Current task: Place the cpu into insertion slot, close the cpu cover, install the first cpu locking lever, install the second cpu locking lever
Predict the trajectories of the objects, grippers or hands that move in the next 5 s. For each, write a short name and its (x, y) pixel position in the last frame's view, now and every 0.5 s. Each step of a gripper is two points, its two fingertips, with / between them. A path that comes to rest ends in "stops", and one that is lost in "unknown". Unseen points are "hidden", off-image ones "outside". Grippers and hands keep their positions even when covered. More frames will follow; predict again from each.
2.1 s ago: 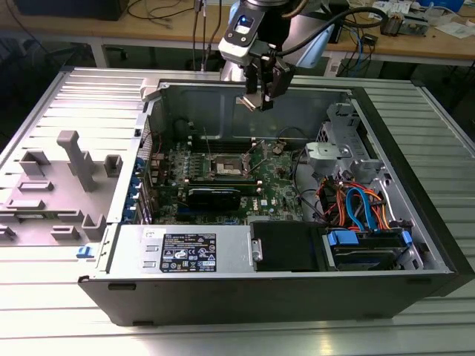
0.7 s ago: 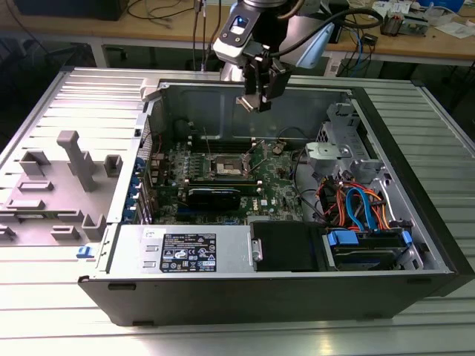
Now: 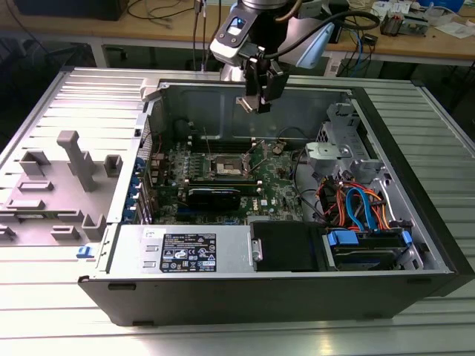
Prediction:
gripper: (262, 111)/(252, 97) (262, 111)/(252, 97) (262, 111)/(252, 97) (260, 113)/(250, 99) (258, 115)/(250, 101) (258, 115)/(250, 101) (257, 118)/(250, 103) (256, 118)/(250, 103) (256, 118)/(250, 103) (256, 118)/(250, 103) (251, 118)/(245, 104)

